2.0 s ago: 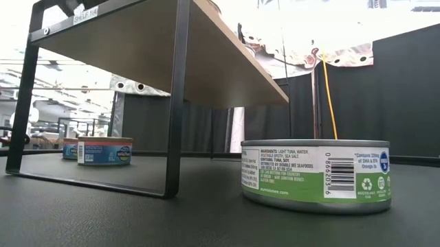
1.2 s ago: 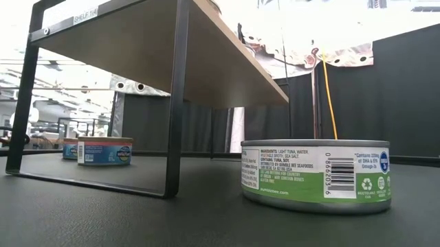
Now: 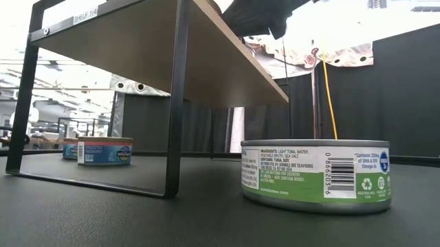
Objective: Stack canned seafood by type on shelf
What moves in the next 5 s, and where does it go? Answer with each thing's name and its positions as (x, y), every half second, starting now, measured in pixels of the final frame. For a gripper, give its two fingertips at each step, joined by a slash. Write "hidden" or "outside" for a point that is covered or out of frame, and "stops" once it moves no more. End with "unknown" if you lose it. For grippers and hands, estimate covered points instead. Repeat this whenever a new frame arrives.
green and white tuna can: (316, 176) (316, 176) (316, 176) (316, 176) (316, 176) (316, 176) (316, 176) (316, 176) (320, 169) (363, 142) (404, 127)
right gripper: (214, 27)/(211, 23) outside outside (374, 59)/(395, 62) (372, 93)/(391, 94) (360, 115)/(375, 117) (365, 121)/(380, 124) (374, 128)/(392, 134) (381, 137)/(399, 144) (399, 130)/(421, 136) outside

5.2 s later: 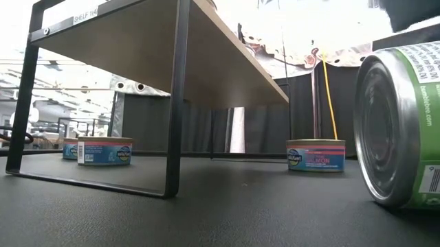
green and white tuna can: (408, 127) (408, 127) (408, 127) (408, 127) (408, 126) (404, 123) hidden hidden hidden hidden (275, 1)
right gripper: outside outside outside (326, 82)/(439, 65) (328, 94)/(439, 78) (357, 105)/(439, 91) outside outside outside outside outside

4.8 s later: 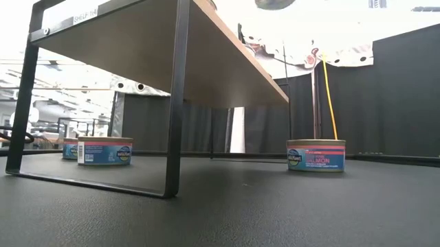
green and white tuna can: (275, 1) hidden (236, 11) (232, 29) (236, 31) (238, 35) (237, 37) (235, 38) stops
right gripper: outside outside (243, 20)/(239, 2) (241, 37)/(238, 14) (241, 42)/(239, 16) (243, 51)/(239, 19) outside outside outside outside outside

